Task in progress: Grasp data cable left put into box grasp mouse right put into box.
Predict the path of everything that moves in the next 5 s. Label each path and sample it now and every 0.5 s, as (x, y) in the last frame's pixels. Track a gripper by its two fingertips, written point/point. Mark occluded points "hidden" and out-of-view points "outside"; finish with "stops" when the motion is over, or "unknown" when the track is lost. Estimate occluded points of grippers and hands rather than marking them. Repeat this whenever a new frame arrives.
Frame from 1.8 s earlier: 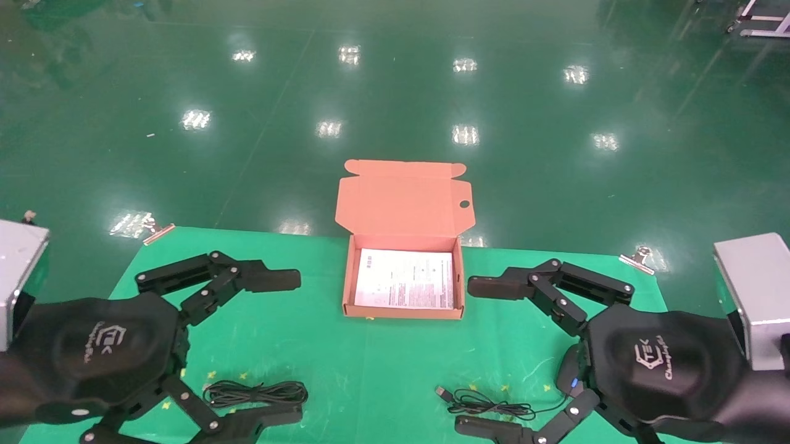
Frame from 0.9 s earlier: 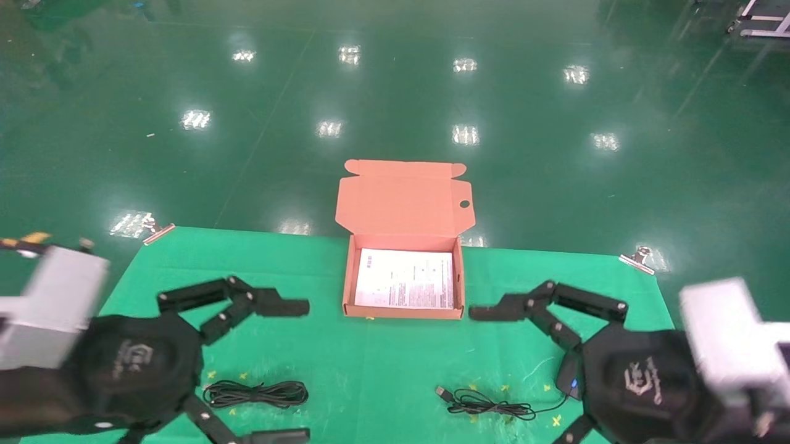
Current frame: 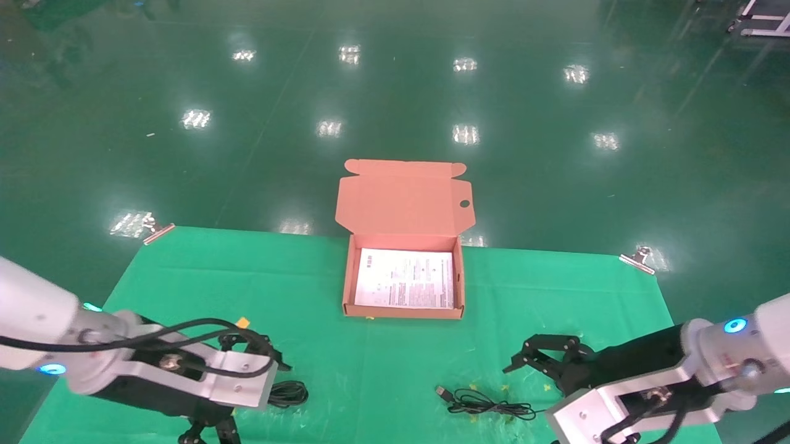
coiled black data cable: (255, 393) (255, 393) (255, 393) (255, 393) (255, 393) (255, 393) (257, 392) (258, 391) (271, 298) (298, 179) (286, 143)
black wired mouse: (575, 371) (575, 371) (575, 371) (575, 371) (575, 371) (575, 371) (575, 371) (575, 371) (527, 305) (469, 214) (430, 167)
robot's left gripper: outside/(282, 389) outside/(267, 392) (264, 439)/(267, 387) (250, 433)/(251, 385) (245, 423)/(247, 377) (248, 420)/(249, 383) (251, 411)/(251, 394) (252, 402)/(252, 395) (263, 313)/(263, 306) (289, 188)/(289, 181) (278, 151)/(278, 143)
robot's right gripper: outside/(514, 384) outside/(524, 394) outside/(510, 399) (521, 443)/(504, 391) (518, 439)/(504, 389) (515, 434)/(504, 394) (510, 423)/(504, 404) (508, 407)/(506, 402) (515, 269)/(516, 266) (457, 119)/(458, 115) (413, 93)/(414, 88)

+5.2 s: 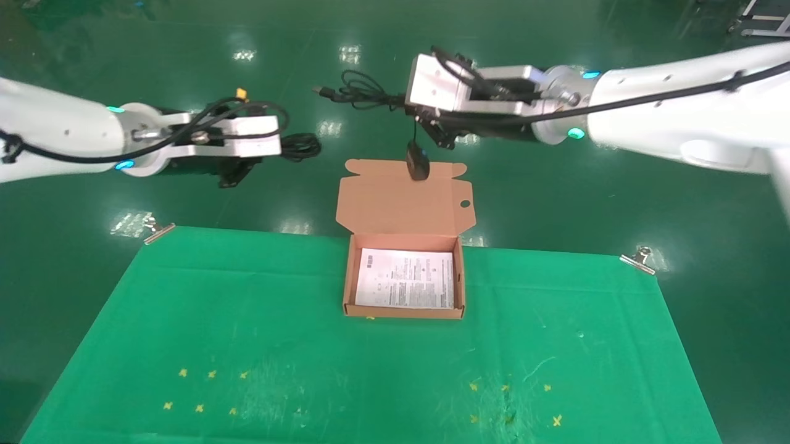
coiled black data cable: (270, 150) (215, 189) (209, 191) (209, 191) (295, 216) (381, 242) (416, 258) (407, 276) stops
black wired mouse: (418, 160) (406, 247) (372, 281) (377, 290) (380, 292) stops
robot's left gripper: (256, 160)/(256, 153) (200, 195)/(200, 188) (190, 202)/(189, 195) (198, 206)/(198, 199) (274, 221)/(274, 215) (361, 247)/(361, 242) (394, 258)/(394, 252) (394, 255)/(395, 246) (378, 203)/(377, 179) (370, 244)/(361, 203) (371, 288)/(355, 240)
robot's right gripper: (404, 110)/(404, 106) (385, 180)/(385, 177) (386, 229)/(387, 226) (410, 256)/(412, 253) (443, 241)/(448, 232) (507, 212)/(524, 186) (525, 215)/(551, 175) (526, 212)/(554, 169) (528, 178)/(553, 126) (509, 214)/(532, 162) (481, 264)/(502, 211)

